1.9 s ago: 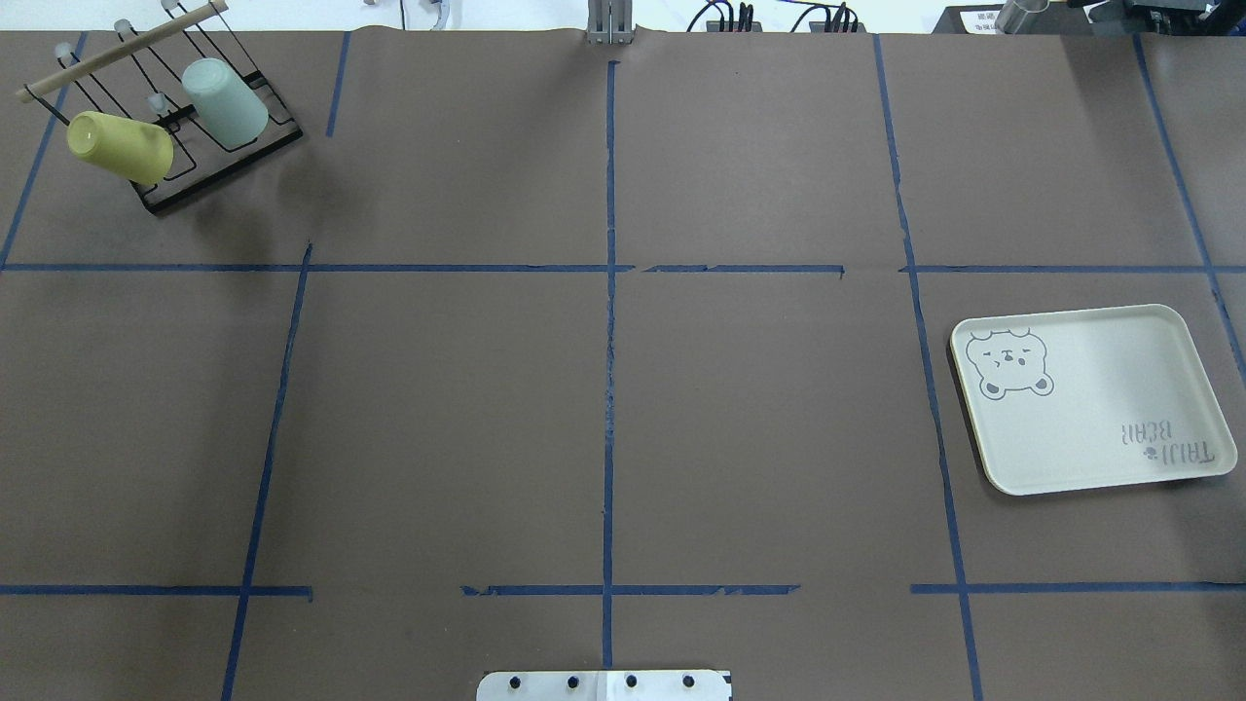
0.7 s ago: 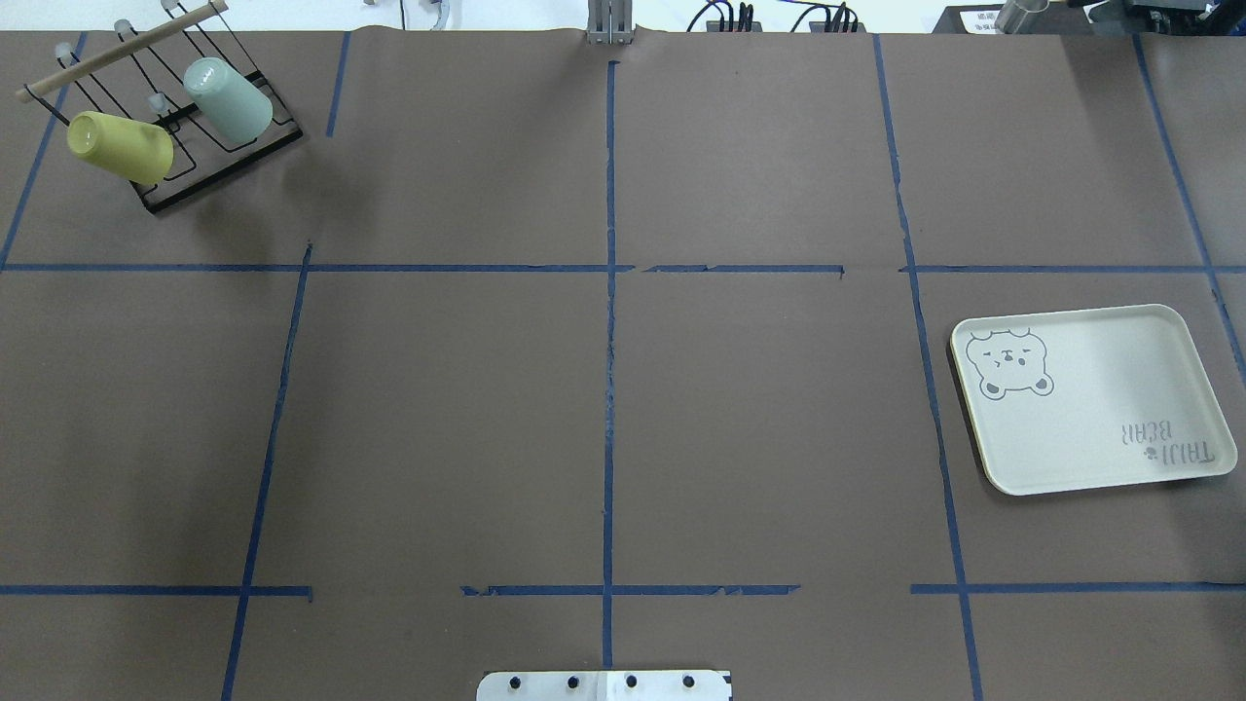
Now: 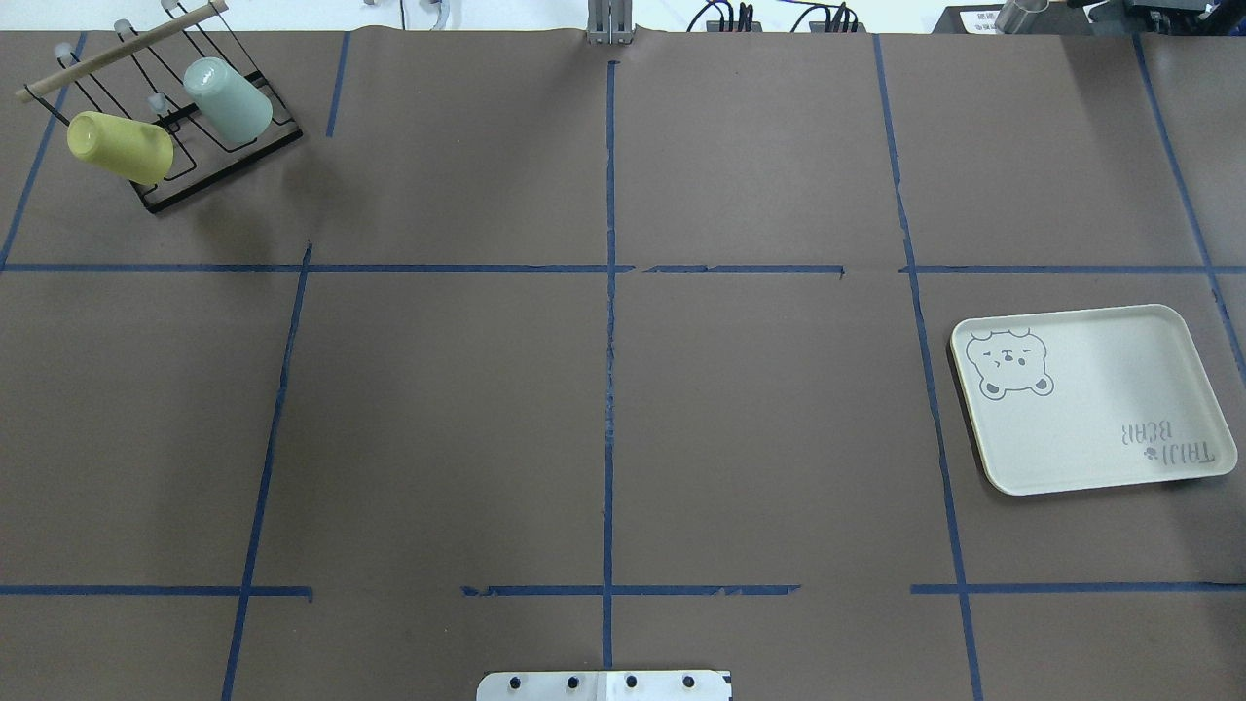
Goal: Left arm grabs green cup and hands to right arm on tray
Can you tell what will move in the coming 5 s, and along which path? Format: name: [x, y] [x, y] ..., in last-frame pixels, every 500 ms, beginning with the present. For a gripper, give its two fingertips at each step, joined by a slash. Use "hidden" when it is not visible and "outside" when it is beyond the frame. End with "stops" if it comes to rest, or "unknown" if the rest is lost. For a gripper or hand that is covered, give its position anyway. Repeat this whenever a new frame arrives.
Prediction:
pale green cup: [226, 101] [226, 101] [226, 101] [226, 101] [226, 101] [230, 101] [214, 82] [188, 56] [181, 50] [255, 92] [330, 143]
robot's left gripper: outside [100, 68]/[163, 91] [154, 67]/[219, 91] [180, 73]/[243, 97] [188, 75]/[251, 99] [200, 83]/[253, 103] [185, 61]/[230, 76] [140, 26]/[192, 42] [144, 29]/[205, 35] [241, 103]/[294, 88] [327, 176]/[377, 151]
robot's right gripper: outside outside outside outside outside outside outside outside outside outside [1159, 249]/[1213, 264]

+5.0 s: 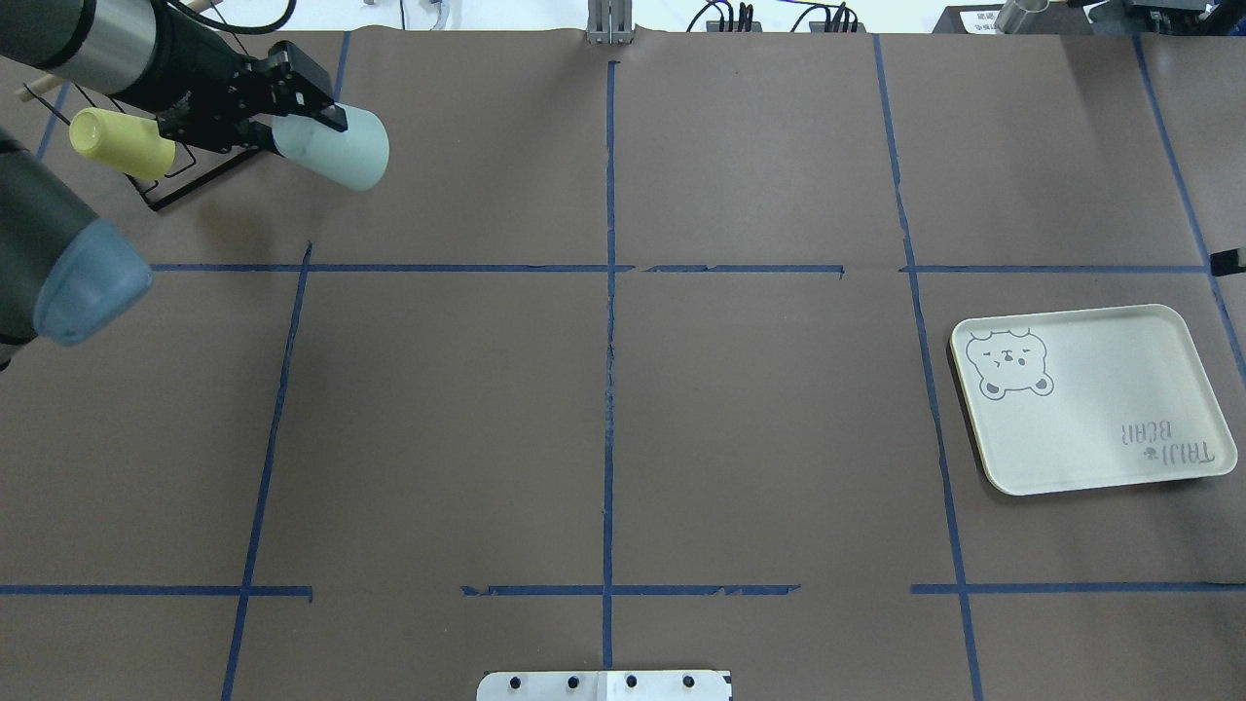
pale green cup: [331, 144] [452, 225] [487, 252] [536, 308] [569, 351] [601, 393] [621, 423] [625, 432] stops
robot's left gripper: [328, 178]/[378, 152] [416, 241]/[463, 203] [469, 295]/[511, 253] [511, 343]/[545, 301] [540, 384]/[563, 350] [568, 411]/[587, 377] [594, 447]/[604, 414] stops
robot's right gripper: [1157, 248]/[1211, 264] [1006, 224]/[1043, 256] [928, 258]/[947, 294] [848, 300]/[845, 338] [789, 317]/[782, 362] [739, 350]/[735, 393] [722, 349]/[717, 393] [711, 342]/[706, 391] [671, 347]/[671, 400] [651, 362]/[657, 412] [637, 376]/[644, 414]

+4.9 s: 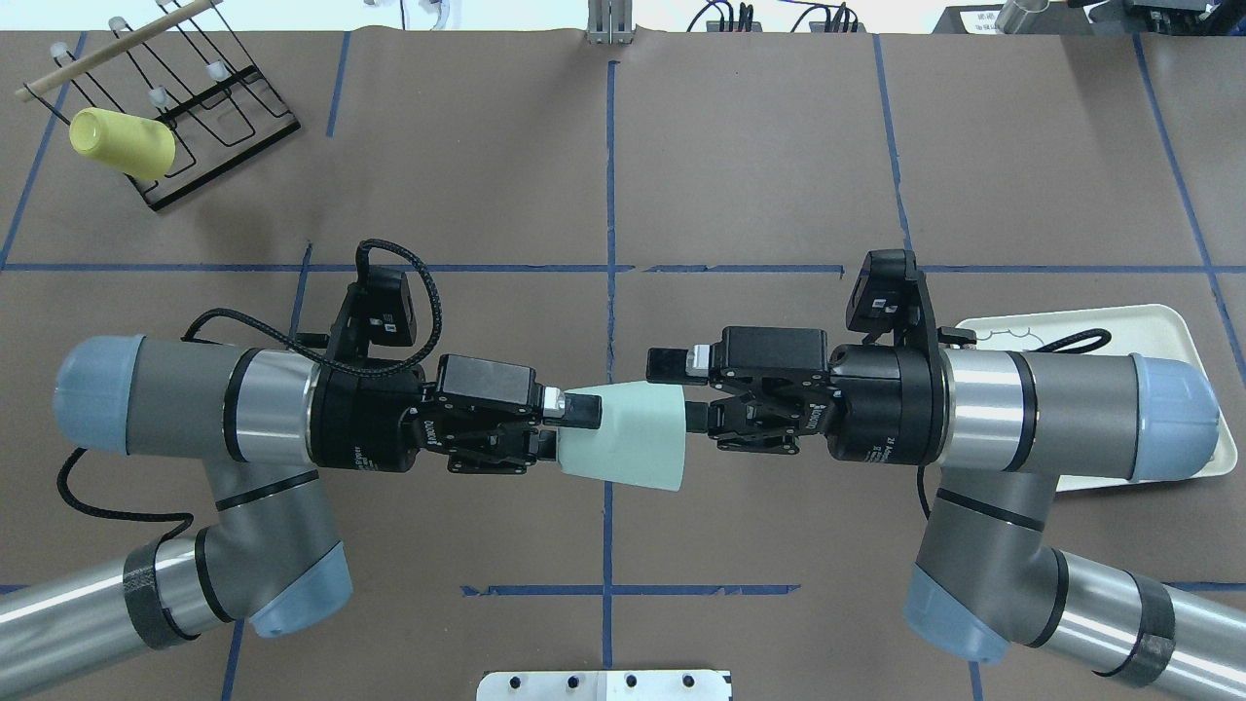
pale green cup: [623, 434] [623, 433] [623, 432] [623, 430] [625, 427] [627, 425] [643, 385] [738, 350] [845, 317] [947, 315] [1047, 329]
robot's left gripper: [593, 449]/[602, 417] [592, 450]/[602, 417] [592, 449]/[602, 416] [594, 445]/[603, 411] [584, 440]/[594, 381] [565, 378]/[576, 317] [497, 259]/[517, 198] [388, 199]/[437, 153] [248, 152]/[311, 125] [44, 148]/[119, 158] outside
robot's right gripper: [643, 370]/[650, 414] [628, 392]/[634, 417] [625, 400]/[629, 417] [625, 406]/[626, 410] [627, 406]/[628, 408] [629, 404]/[629, 406] [639, 364]/[640, 367] [684, 307]/[686, 309] [785, 287]/[788, 289] [956, 295]/[960, 295] [1125, 322]/[1128, 321]

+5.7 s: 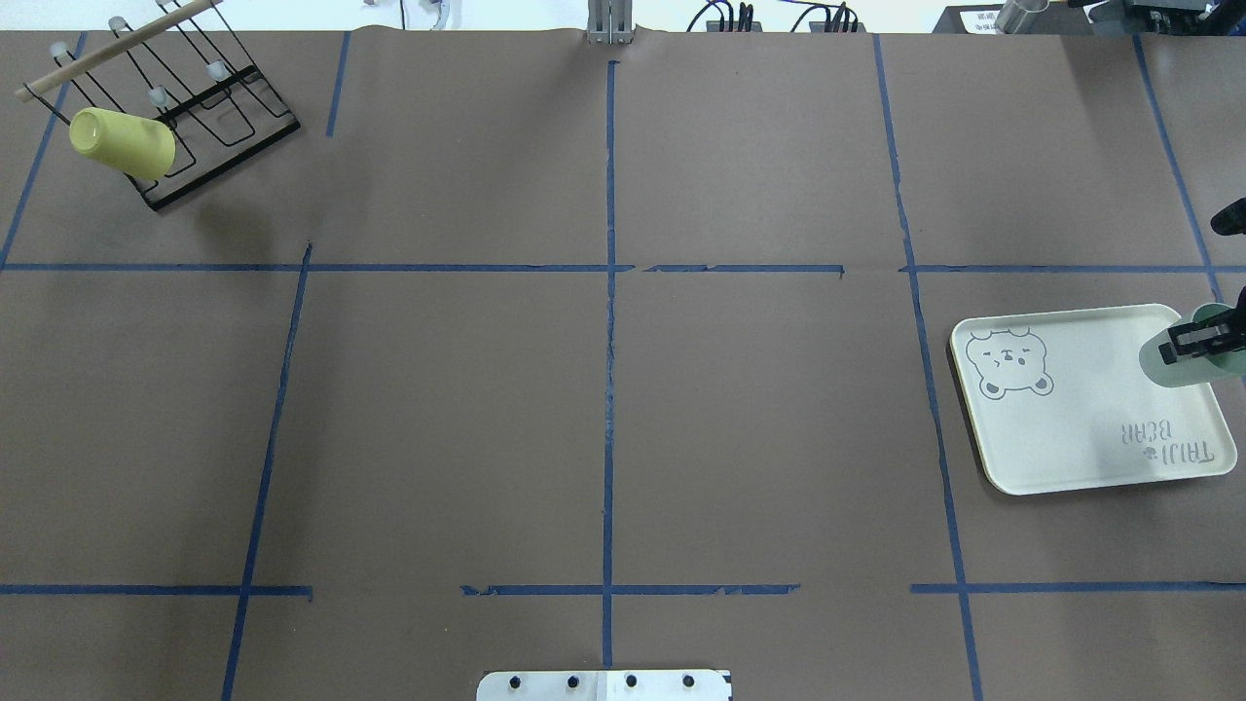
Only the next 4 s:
pale green cup: [1188, 349] [1176, 347] [1140, 374] [1122, 378] stops
robot's right gripper: [1162, 355]/[1165, 354] [1133, 351]/[1137, 351] [1105, 372]/[1108, 372] [1089, 380]/[1105, 379] [1082, 369]/[1153, 361] outside outside stops

